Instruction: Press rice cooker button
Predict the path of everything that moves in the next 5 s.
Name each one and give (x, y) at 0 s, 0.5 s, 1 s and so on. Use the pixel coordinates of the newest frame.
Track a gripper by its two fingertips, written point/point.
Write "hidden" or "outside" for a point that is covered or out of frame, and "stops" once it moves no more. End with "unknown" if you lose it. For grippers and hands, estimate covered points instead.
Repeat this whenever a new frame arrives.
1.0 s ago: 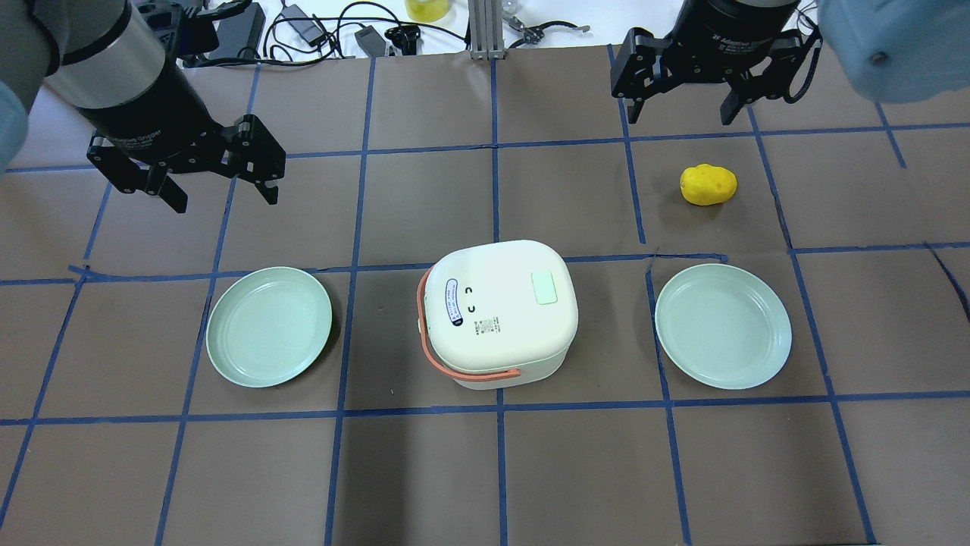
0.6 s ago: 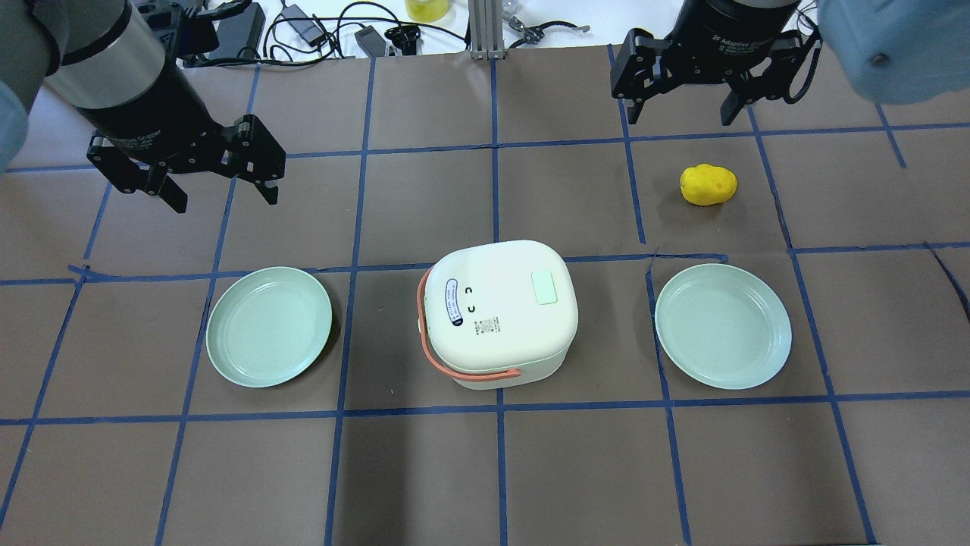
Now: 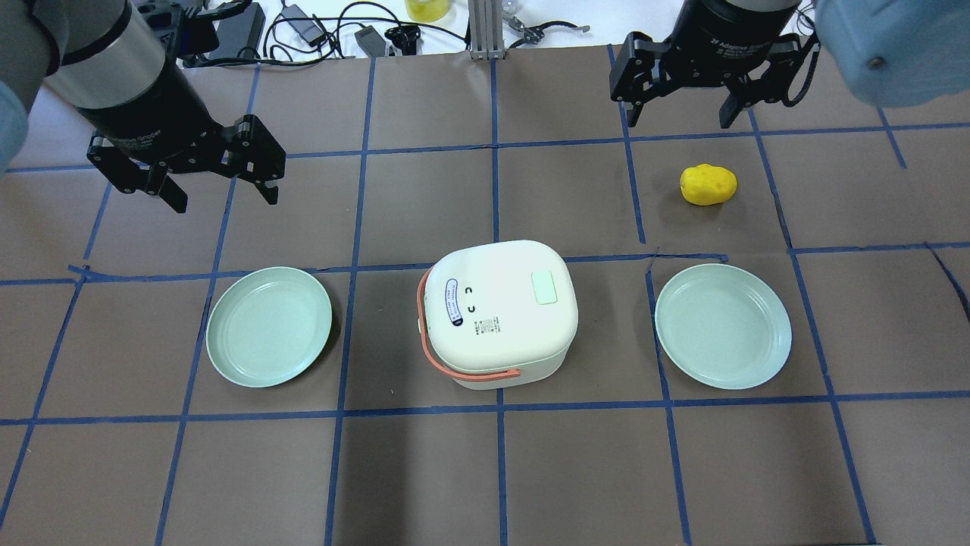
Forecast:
robot's right gripper: (634, 118)/(720, 120) (634, 120)/(720, 122) (634, 121)/(719, 123) (616, 147)/(679, 148) (572, 240)/(581, 239) (530, 285)/(536, 285) (530, 282)/(536, 281) (536, 273)/(542, 272) (542, 274)/(549, 272) stops

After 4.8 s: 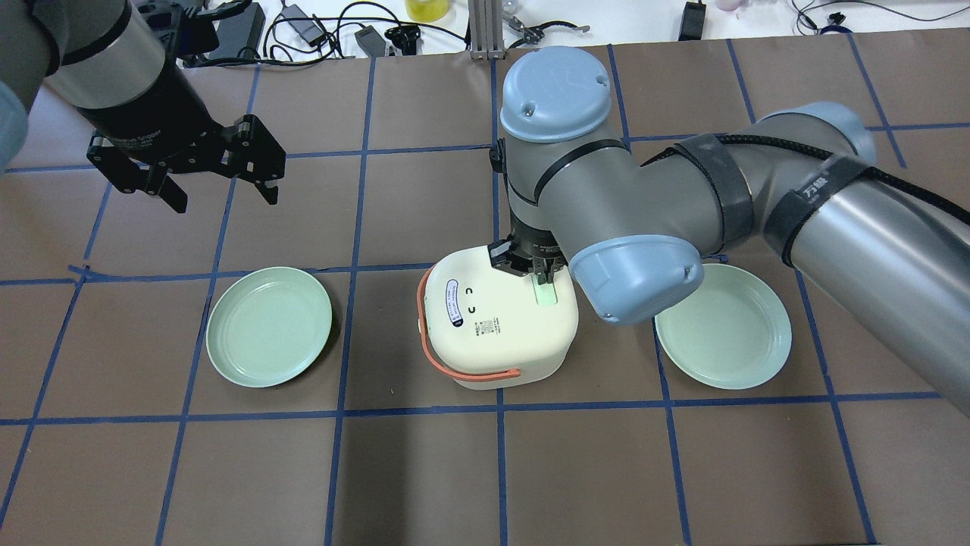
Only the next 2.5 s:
robot's right gripper: (542, 277)/(549, 276) (546, 283)/(553, 282) (545, 285)/(552, 284) (538, 260)/(580, 252) (589, 156)/(675, 152) (648, 96)/(737, 103)

